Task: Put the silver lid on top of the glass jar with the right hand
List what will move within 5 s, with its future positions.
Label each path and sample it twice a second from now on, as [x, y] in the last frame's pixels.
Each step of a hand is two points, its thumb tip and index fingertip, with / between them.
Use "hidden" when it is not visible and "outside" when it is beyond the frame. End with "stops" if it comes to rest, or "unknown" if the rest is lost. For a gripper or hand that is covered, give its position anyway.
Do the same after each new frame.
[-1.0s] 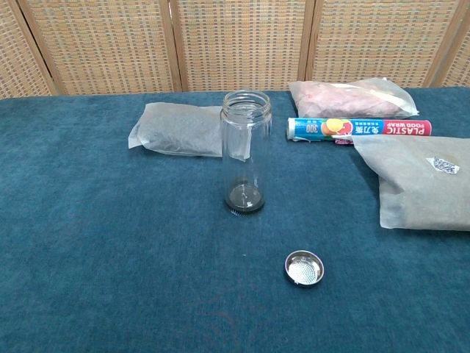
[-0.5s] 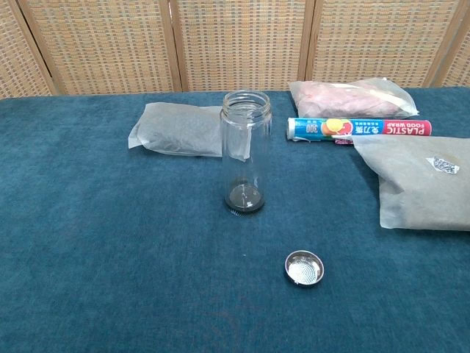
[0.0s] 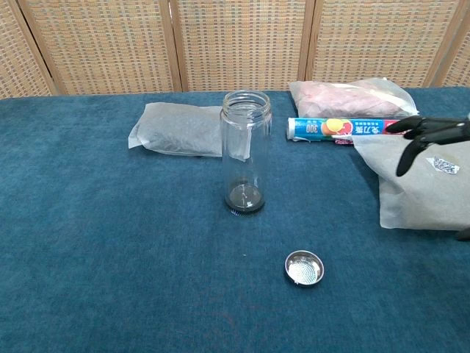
silver metal strainer lid: [304, 268] [304, 268] [304, 268] [304, 268] [305, 270] [312, 265] [353, 217] [413, 103] [360, 56] [301, 58] [262, 85]
right robot hand: [457, 236]/[399, 174] [365, 259]/[333, 226] [320, 267]/[301, 244] [313, 271]/[297, 254] [307, 269]/[300, 260] [311, 259]/[309, 255] [356, 209]/[353, 205] [416, 90]/[413, 87] [362, 39]/[360, 35] [300, 41]/[299, 37] [261, 70]/[260, 66]

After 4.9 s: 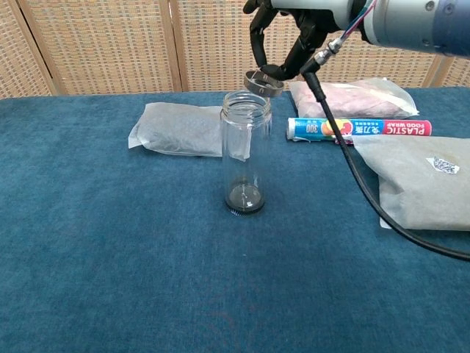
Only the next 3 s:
silver metal strainer lid: [264, 84] [256, 90] [250, 96] [247, 102] [246, 113] stops
right robot hand: [263, 68]/[262, 65] [253, 75]/[252, 72] [247, 82]/[246, 79] [245, 86]/[244, 83] [251, 103]/[220, 49] [269, 84]/[233, 9] [333, 46]/[312, 0]

